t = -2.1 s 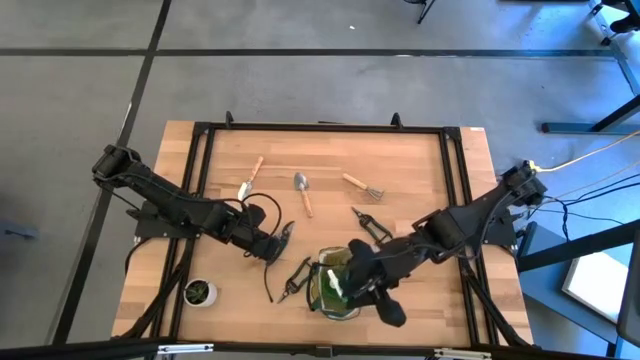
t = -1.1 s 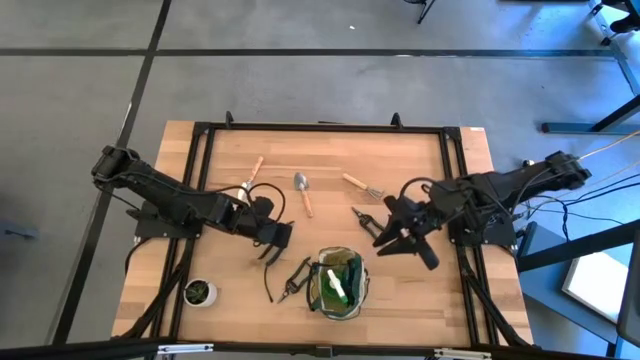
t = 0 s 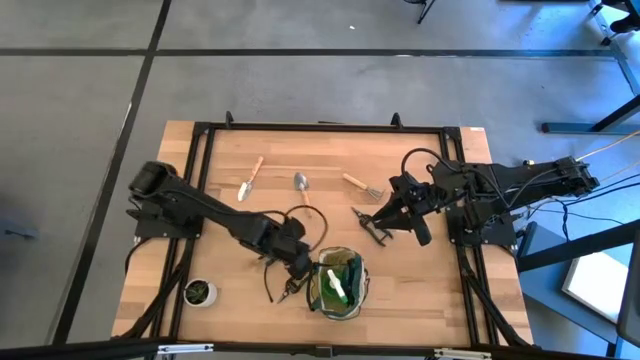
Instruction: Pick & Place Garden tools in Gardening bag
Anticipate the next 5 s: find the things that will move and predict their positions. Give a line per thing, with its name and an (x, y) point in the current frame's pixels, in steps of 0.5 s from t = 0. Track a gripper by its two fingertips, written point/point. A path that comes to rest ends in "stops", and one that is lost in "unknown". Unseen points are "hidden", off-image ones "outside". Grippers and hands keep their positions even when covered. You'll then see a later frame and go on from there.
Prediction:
teal pruning shears with strap: (278, 246) (278, 246) (278, 246) (278, 246) (278, 246) (278, 246) (278, 246) (279, 246) (282, 246) (287, 239) (298, 211)
robot's left gripper: (295, 253)/(295, 253) (288, 260)/(288, 260) (270, 281)/(270, 281) (269, 295)/(273, 297) (264, 265)/(276, 271) (267, 246)/(280, 254) (274, 253)/(286, 263) (274, 255)/(284, 263) (281, 259)/(283, 260) (287, 251)/(289, 252) (304, 229)/(306, 229)

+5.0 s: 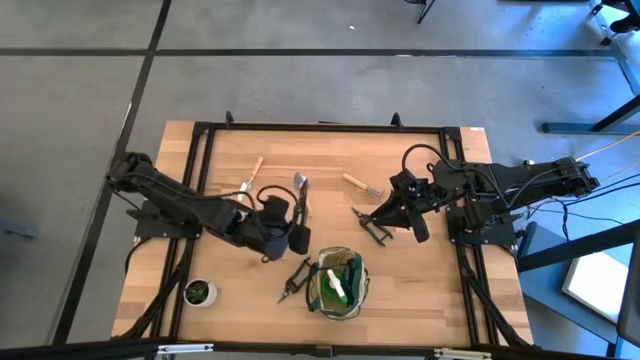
teal pruning shears with strap: (298, 211) (308, 227) (319, 242) (327, 256) (328, 263) (330, 270) (326, 277) (326, 281) (329, 281) (330, 281) (327, 298)
robot's left gripper: (304, 229)/(306, 229) (316, 223)/(318, 224) (324, 252)/(325, 254) (334, 275)/(336, 276) (333, 274)/(334, 275) (337, 284)/(338, 285) (332, 291)/(333, 291) (332, 295)/(333, 295) (334, 302)/(335, 302) (334, 300)/(335, 300) (339, 287)/(340, 287)
robot's right gripper: (372, 224)/(371, 217) (377, 235)/(374, 229) (379, 237)/(375, 231) (384, 245)/(380, 239) (396, 265)/(390, 258) stops

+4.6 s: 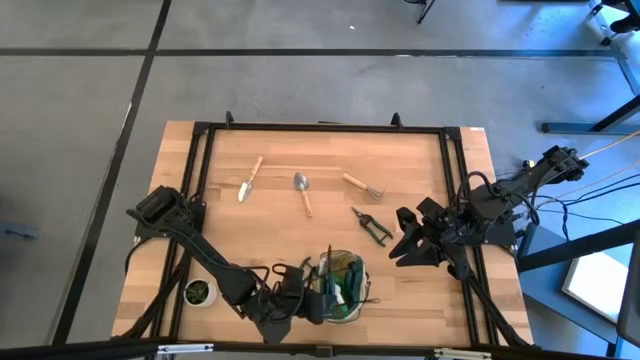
teal pruning shears with strap: (330, 281) (326, 302) (322, 323) (321, 325) (323, 315) (325, 303) (323, 298) stops
robot's left gripper: (334, 296)/(335, 296) (341, 288)/(342, 288) (330, 326)/(330, 324) (329, 321)/(329, 319) (325, 319)/(325, 317) (332, 301)/(332, 299) (331, 291)/(331, 289) (332, 291)/(332, 289) (332, 290)/(333, 287) (331, 296)/(333, 293) (331, 297)/(336, 293)

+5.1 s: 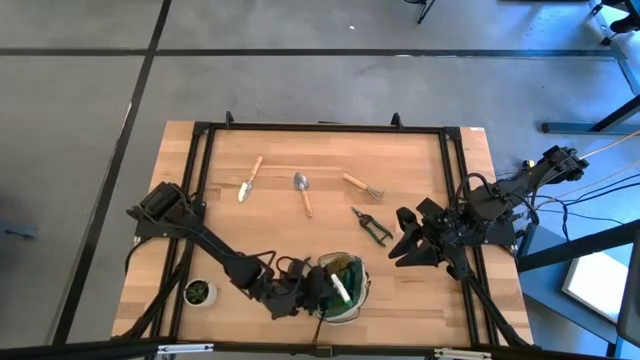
robot's left gripper: (331, 295)/(337, 290) (323, 288)/(330, 284) (318, 287)/(325, 286) (307, 286)/(310, 291) (317, 283)/(317, 288) (330, 301)/(327, 307) (332, 305)/(326, 314) (328, 306)/(327, 309) (325, 304)/(325, 304) (323, 302)/(323, 303) (319, 295)/(319, 295)
robot's right gripper: (396, 266)/(389, 259) (396, 266)/(389, 259) (396, 266)/(389, 259) (395, 265)/(389, 258) (388, 252)/(383, 246) stops

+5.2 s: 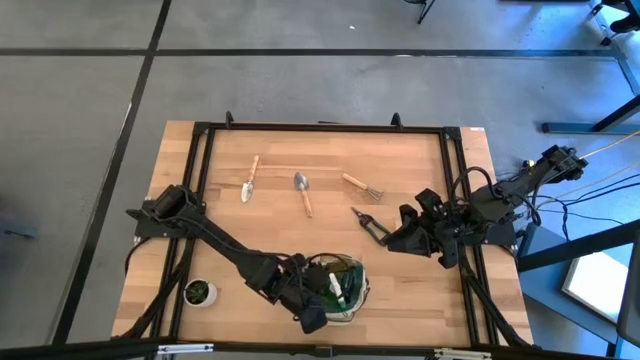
robot's left gripper: (321, 295)/(321, 295) (318, 301)/(318, 301) (312, 292)/(312, 292) (309, 295)/(309, 301) (316, 278)/(316, 290) (320, 228)/(325, 236) (317, 211)/(321, 214) (325, 221)/(327, 224) (309, 226)/(310, 228) (306, 231)/(306, 231) (314, 239)/(315, 239)
robot's right gripper: (388, 250)/(384, 244) (388, 250)/(384, 245) (388, 249)/(383, 243) (386, 248)/(382, 242) (386, 248)/(382, 242) (386, 251)/(383, 245) (394, 285)/(391, 279) (386, 259)/(390, 256) (412, 252)/(418, 248) (405, 245)/(410, 240) (391, 235)/(394, 227)

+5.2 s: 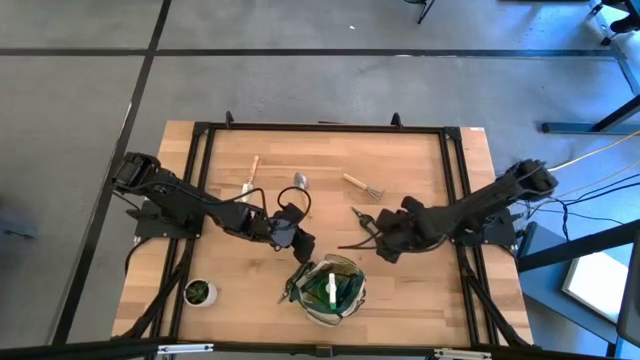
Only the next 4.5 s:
green-handled garden snips: (373, 227) (373, 227) (373, 227) (373, 227) (374, 226) (376, 225) (378, 222) (377, 217) (376, 213) (376, 210)
robot's left gripper: (314, 238)/(315, 239) (314, 240)/(314, 240) (314, 241)/(314, 241) (314, 241)/(314, 241) (313, 242)/(314, 243) (314, 238)/(314, 238) (314, 233)/(314, 233) (335, 227)/(335, 227) (351, 211)/(351, 211) (376, 223)/(373, 229)
robot's right gripper: (386, 231)/(391, 222) (382, 231)/(395, 223) (378, 232)/(391, 221) (380, 232)/(389, 222) (379, 234)/(388, 225) (383, 234)/(384, 233) (390, 226)/(391, 225) (380, 221)/(381, 220) (388, 217)/(388, 216) (388, 220)/(388, 219)

